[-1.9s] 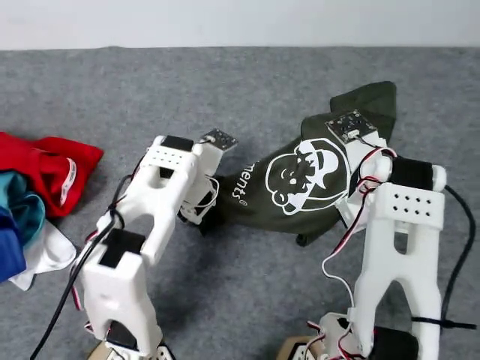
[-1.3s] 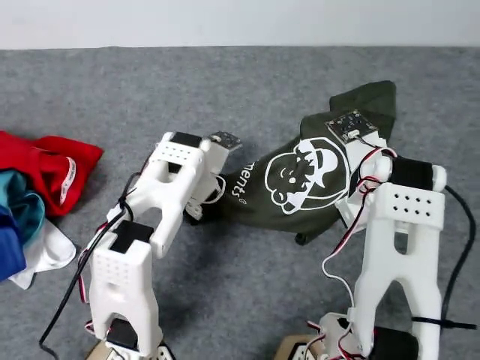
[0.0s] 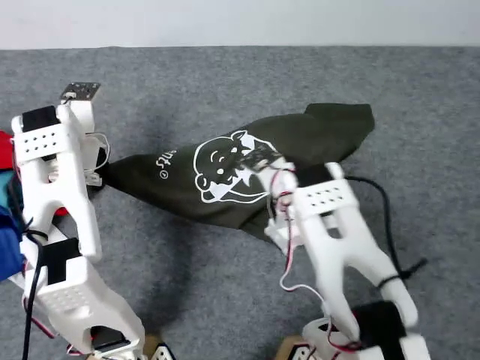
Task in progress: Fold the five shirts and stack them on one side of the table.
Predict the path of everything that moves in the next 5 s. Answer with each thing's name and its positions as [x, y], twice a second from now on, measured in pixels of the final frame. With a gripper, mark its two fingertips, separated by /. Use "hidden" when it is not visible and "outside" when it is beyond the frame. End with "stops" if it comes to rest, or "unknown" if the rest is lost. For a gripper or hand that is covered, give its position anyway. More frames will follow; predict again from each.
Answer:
dark green printed T-shirt: [249, 168] [248, 168] [248, 168] [248, 168] [248, 167] [247, 161] [245, 153] [245, 139] [247, 124] [245, 140] [247, 164]
left gripper: [107, 175]/[102, 171] [106, 173]/[102, 169] [106, 171]/[101, 167] [106, 171]/[102, 166] [110, 169]/[105, 165] [114, 155]/[110, 151] [119, 139]/[114, 134] [117, 111]/[112, 106] [109, 78]/[105, 72] [93, 89]/[89, 82] [102, 139]/[97, 131]
right gripper: [269, 237]/[289, 225] [262, 238]/[282, 226] [255, 239]/[274, 228] [262, 246]/[274, 235] [263, 240]/[270, 234] [276, 211]/[282, 206] [291, 177]/[297, 171] [339, 134]/[346, 128] [404, 88]/[411, 83] [405, 88]/[412, 83] [381, 104]/[388, 98]

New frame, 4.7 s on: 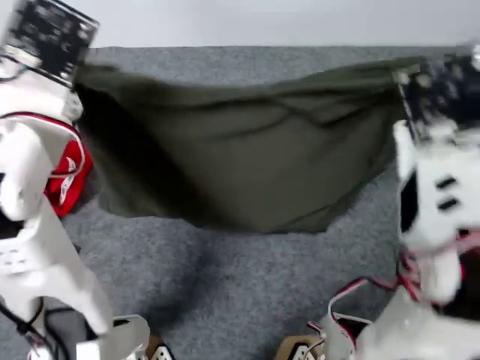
dark green printed T-shirt: [244, 146] [250, 177] [255, 201] [255, 201] [255, 201] [253, 200] [253, 200] [253, 200] [248, 197] [241, 193] [234, 188]
left gripper: [87, 93]/[83, 86] [113, 170]/[107, 161] [136, 229]/[128, 218] [148, 226]/[136, 207] [162, 232]/[148, 208] [152, 203]/[138, 187] [156, 206]/[142, 190] [163, 219]/[149, 200] [158, 200]/[146, 184] [149, 173]/[140, 161] [141, 146]/[135, 139]
right gripper: [406, 88]/[413, 83] [365, 114]/[372, 108] [333, 134]/[339, 128] [333, 133]/[339, 127] [333, 133]/[339, 127] [333, 133]/[339, 127] [333, 133]/[339, 127] [333, 133]/[339, 127] [334, 132]/[340, 126] stops

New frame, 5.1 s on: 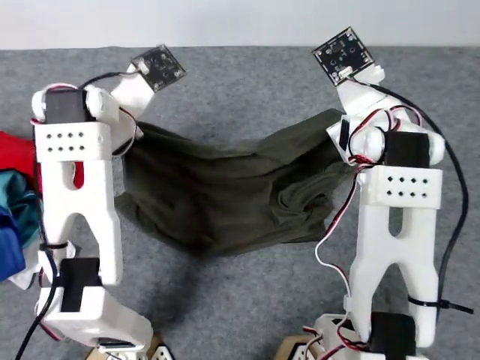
dark green printed T-shirt: [233, 187] [247, 198] [253, 199] [248, 197] [240, 194] [238, 162] [237, 129] [238, 186] [224, 220] [210, 237] [212, 222]
left gripper: [139, 140]/[133, 134] [156, 215]/[151, 203] [164, 238]/[159, 223] [162, 214]/[156, 204] [155, 178]/[149, 172] [94, 130]/[88, 125] [33, 83]/[27, 77] outside outside [133, 172]/[128, 166] [149, 136]/[144, 130]
right gripper: [335, 129]/[341, 123] [335, 129]/[341, 123] [335, 129]/[341, 123] [336, 129]/[342, 123] [337, 129]/[343, 123] [392, 107]/[399, 102] [447, 85]/[455, 82] [472, 169]/[478, 166] [398, 168]/[404, 163] [323, 149]/[327, 142] [305, 115]/[310, 109]

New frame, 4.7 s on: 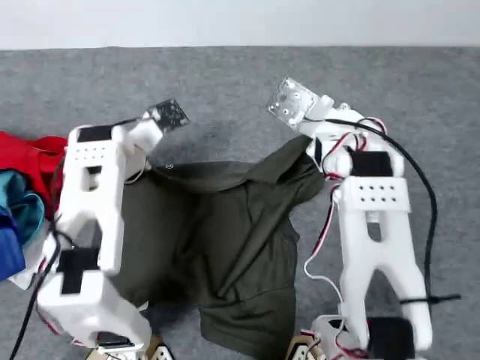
dark green printed T-shirt: [209, 238] [215, 211] [218, 168] [216, 170] [214, 186] [214, 196] [219, 179] [212, 164] [212, 171] [216, 194] [216, 204]
left gripper: [147, 179]/[142, 173] [151, 108]/[145, 102] [149, 79]/[143, 73] [141, 84]/[135, 78] [133, 115]/[128, 110] [125, 149]/[119, 143] [110, 137]/[105, 130] [96, 92]/[91, 85] [104, 102]/[99, 96] [111, 153]/[106, 147] [112, 182]/[107, 175]
right gripper: [308, 150]/[313, 143] [303, 92]/[308, 86] [293, 39]/[298, 33] [293, 53]/[298, 47] [300, 89]/[305, 83] [305, 106]/[311, 101] [337, 67]/[343, 61] [329, 63]/[335, 57] [330, 74]/[336, 68] [330, 109]/[336, 103] [325, 164]/[331, 158]

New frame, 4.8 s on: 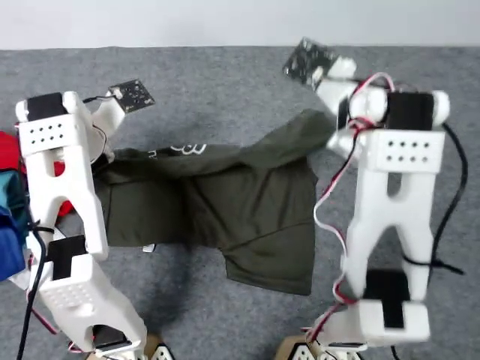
left gripper: [111, 173]/[106, 166] [113, 195]/[108, 189] [114, 210]/[110, 204] [112, 214]/[106, 205] [104, 213]/[95, 194] [99, 204]/[87, 179] [117, 179]/[104, 163] [147, 183]/[134, 169] [135, 173]/[122, 160] [131, 162]/[118, 149] [165, 156]/[151, 144]
right gripper: [328, 137]/[334, 130] [320, 206]/[326, 200] [315, 247]/[320, 241] [309, 264]/[316, 254] [304, 258]/[315, 242] [298, 234]/[314, 213] [283, 191]/[300, 175] [273, 179]/[289, 164] [284, 169]/[301, 155] [300, 152]/[317, 140] [324, 123]/[343, 110]

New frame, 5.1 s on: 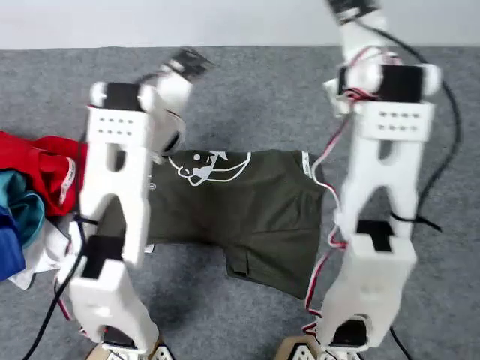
dark green printed T-shirt: [212, 208] [212, 208] [212, 208] [212, 207] [211, 206] [209, 202] [205, 196] stops
left gripper: [172, 155]/[157, 142] [246, 224]/[245, 206] [279, 275]/[282, 252] [283, 284]/[285, 264] [287, 271]/[287, 259] [279, 244]/[278, 236] [253, 209]/[248, 199] [248, 186]/[237, 168] [193, 172]/[179, 158] [110, 189]/[90, 184] [113, 206]/[91, 202]
right gripper: [329, 117]/[348, 104] [403, 173]/[415, 155] [431, 213]/[440, 193] [430, 227]/[438, 206] [429, 228]/[437, 207] [427, 231]/[436, 210] [424, 234]/[432, 213] [424, 234]/[432, 213] [424, 234]/[432, 213] [413, 231]/[420, 210] [409, 229]/[416, 209]

